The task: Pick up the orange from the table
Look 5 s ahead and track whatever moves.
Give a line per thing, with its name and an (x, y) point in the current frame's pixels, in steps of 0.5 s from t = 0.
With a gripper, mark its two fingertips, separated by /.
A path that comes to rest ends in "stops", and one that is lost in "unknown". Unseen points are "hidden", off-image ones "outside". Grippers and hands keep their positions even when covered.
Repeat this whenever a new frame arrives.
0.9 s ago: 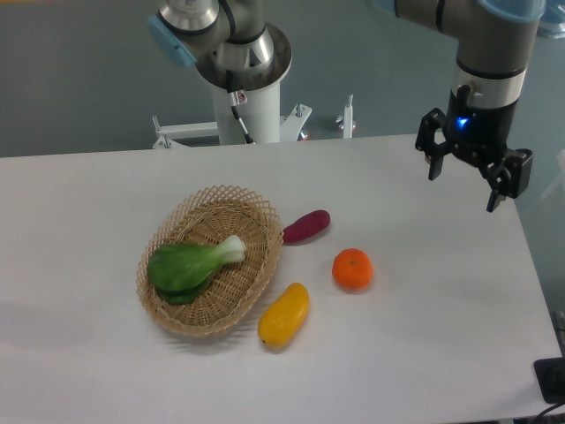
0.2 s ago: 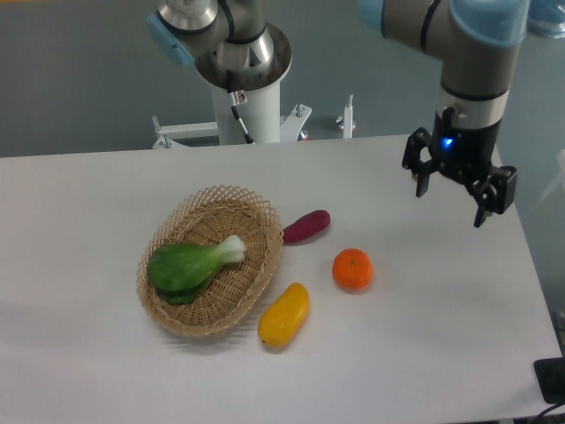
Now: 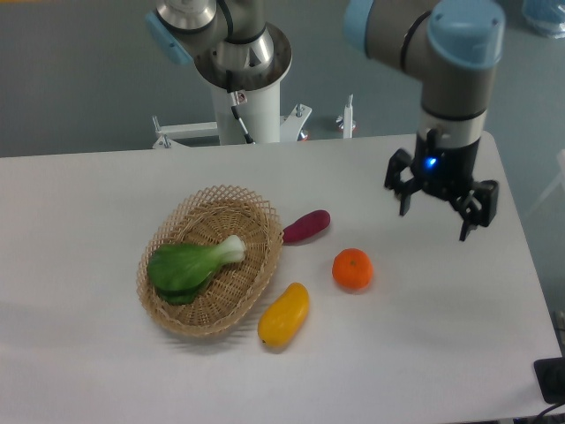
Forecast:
orange: (352, 269) (352, 269) (352, 269) (352, 269) (352, 269) (354, 270) (357, 268) (369, 266) (399, 263) (415, 248) (406, 234)
gripper: (461, 236)/(406, 214) (394, 256)/(346, 236) (384, 267)/(337, 256) (379, 271)/(333, 259) (380, 277)/(336, 265) (378, 278)/(335, 267) (373, 275)/(341, 266) (382, 273)/(351, 265) (427, 279)/(389, 272) (436, 254)/(397, 241) (414, 243)/(380, 223)

